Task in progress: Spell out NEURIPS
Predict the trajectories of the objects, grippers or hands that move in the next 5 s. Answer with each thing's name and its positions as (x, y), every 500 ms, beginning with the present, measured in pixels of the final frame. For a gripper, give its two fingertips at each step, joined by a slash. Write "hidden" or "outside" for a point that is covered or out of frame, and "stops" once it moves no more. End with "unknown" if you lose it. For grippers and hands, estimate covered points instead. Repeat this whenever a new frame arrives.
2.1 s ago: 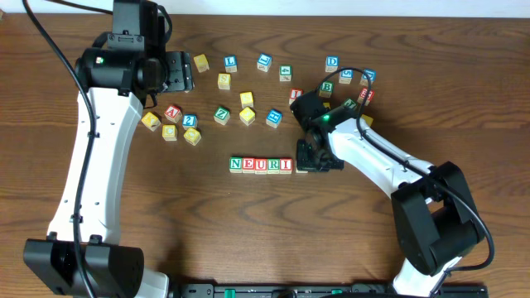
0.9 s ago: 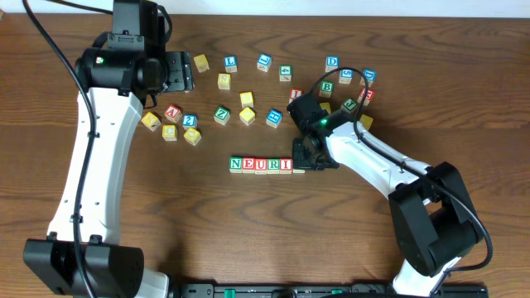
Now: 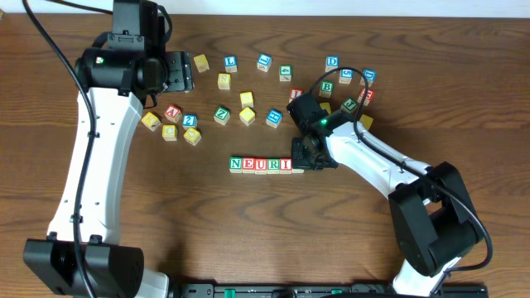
robot's left gripper: (146, 73)/(183, 72) (146, 74)/(183, 73) (143, 75)/(186, 74) (143, 75)/(186, 74) (178, 74)/(217, 75) (217, 80)/(251, 80) (234, 88)/(262, 87) (236, 93)/(253, 93) (238, 93)/(253, 93) (237, 99)/(251, 99) (239, 100)/(249, 100)
robot's right gripper: (307, 162)/(307, 162) (314, 106)/(323, 107) (327, 72)/(339, 74) (324, 74)/(340, 77) (322, 75)/(341, 78) (339, 81)/(360, 85) (342, 87)/(363, 91) stops

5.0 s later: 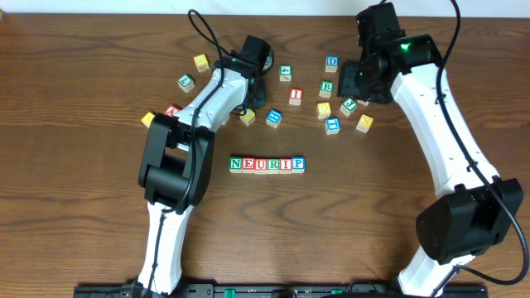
yellow S letter block: hidden hidden hidden hidden (316, 167) (316, 169) (316, 169) (316, 169) (316, 169) (321, 169) (329, 168)
robot's left gripper: (239, 100)/(249, 100) (255, 91)/(267, 91) (311, 127)/(323, 129) (318, 141)/(333, 142) (318, 144)/(333, 145) (249, 85)/(267, 83) (159, 72)/(177, 65) stops
robot's right gripper: (342, 87)/(366, 92) (361, 73)/(386, 80) (387, 78)/(411, 88) (386, 80)/(411, 90) (386, 82)/(411, 91) (371, 99)/(387, 103) (326, 159)/(326, 159) (320, 165)/(320, 165) (323, 165)/(323, 165) (328, 166)/(329, 166) (344, 173)/(344, 173)

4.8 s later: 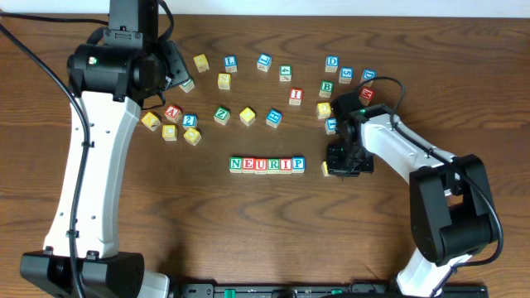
yellow S letter block: (329, 168) (330, 168) (330, 168) hidden (327, 164) (324, 159) (320, 159) (317, 158) (315, 158) (315, 160) (317, 163)
robot's right gripper: (341, 173)/(341, 173) (344, 162)/(344, 162) (338, 172)/(338, 172) (334, 178)/(334, 178) (336, 163)/(337, 163) (334, 153)/(334, 153) (329, 155)/(329, 155) (323, 153)/(323, 153) (318, 135)/(319, 135) (313, 144)/(313, 144) (314, 149)/(314, 149)

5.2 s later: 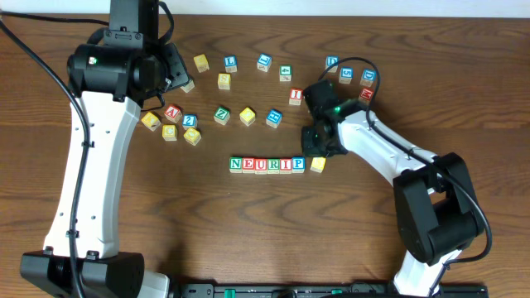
robot's left gripper: (157, 76)/(175, 70) (157, 76)/(175, 70) (157, 76)/(175, 70) (157, 76)/(175, 70) (157, 76)/(175, 70) (157, 76)/(175, 70) (157, 76)/(175, 70) (157, 76)/(175, 70) (157, 76)/(175, 70) (156, 75)/(175, 70) (91, 89)/(140, 71)
robot's right gripper: (315, 149)/(315, 149) (329, 152)/(329, 152) (325, 157)/(325, 157) (320, 156)/(321, 156) (314, 139)/(317, 139) (309, 151)/(310, 151) (309, 152)/(312, 152) (323, 153)/(327, 153) (319, 158)/(322, 158) (318, 157)/(321, 157) (334, 100)/(364, 102)

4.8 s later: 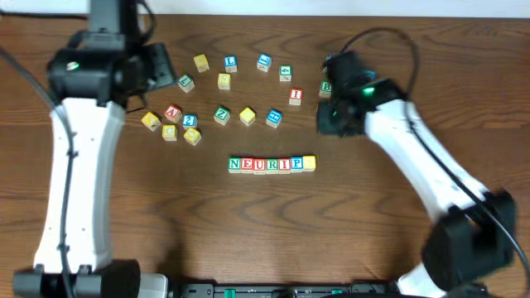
robot's left gripper: (128, 75)/(159, 67) (86, 93)/(136, 75) (86, 93)/(136, 75) (85, 93)/(136, 75) (85, 93)/(136, 76) (85, 93)/(136, 76) (85, 93)/(136, 76) (82, 93)/(133, 77) (74, 79)/(126, 61) (103, 135)/(150, 124) (119, 170)/(164, 163)
robot's right gripper: (327, 120)/(337, 121) (349, 97)/(398, 99) (365, 112)/(417, 111) (398, 113)/(449, 114) (385, 164)/(432, 160) (377, 170)/(421, 166) stops

